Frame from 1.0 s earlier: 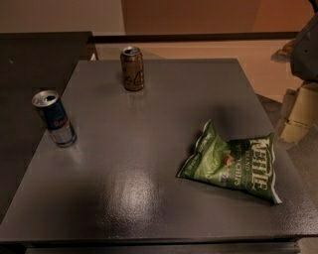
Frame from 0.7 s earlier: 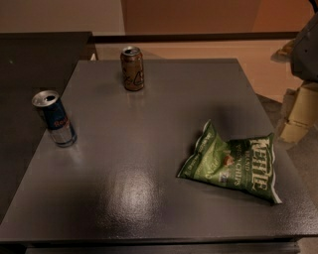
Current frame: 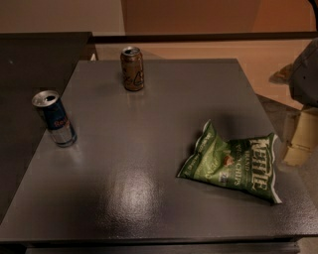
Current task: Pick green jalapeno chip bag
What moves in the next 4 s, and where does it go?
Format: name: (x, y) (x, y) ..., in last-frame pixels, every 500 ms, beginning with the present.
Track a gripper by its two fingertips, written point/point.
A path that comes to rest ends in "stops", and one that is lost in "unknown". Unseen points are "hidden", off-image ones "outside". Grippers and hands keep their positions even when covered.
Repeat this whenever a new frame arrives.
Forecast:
green jalapeno chip bag: (233, 162) (233, 162) (233, 162) (233, 162) (231, 163) (224, 158) (221, 148) (220, 135) (219, 123)
robot gripper: (283, 168)/(270, 79) (278, 191)/(263, 102) (269, 199)/(255, 116) (258, 199)/(246, 126) (245, 187)/(240, 138) (239, 172)/(238, 142) (237, 158)/(238, 134) (238, 143)/(239, 121) (238, 129)/(240, 108)

